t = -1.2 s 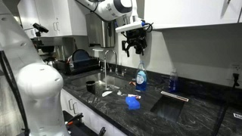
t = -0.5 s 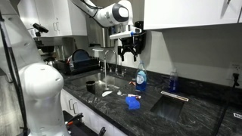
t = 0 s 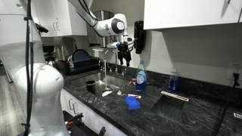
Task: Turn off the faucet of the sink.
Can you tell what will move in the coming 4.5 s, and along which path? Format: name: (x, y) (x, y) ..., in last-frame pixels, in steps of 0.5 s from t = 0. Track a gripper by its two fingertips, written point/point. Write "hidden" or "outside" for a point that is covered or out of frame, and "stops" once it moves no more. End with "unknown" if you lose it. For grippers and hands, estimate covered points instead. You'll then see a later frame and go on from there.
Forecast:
black robot gripper: (122, 65)/(128, 66) (121, 65)/(124, 67) (119, 65)/(120, 68) (121, 66)/(116, 69) (123, 68)/(117, 70) (124, 70)/(119, 72) (125, 71)/(121, 73) (126, 72)/(123, 74) (128, 71)/(126, 74) (130, 71)/(128, 73)

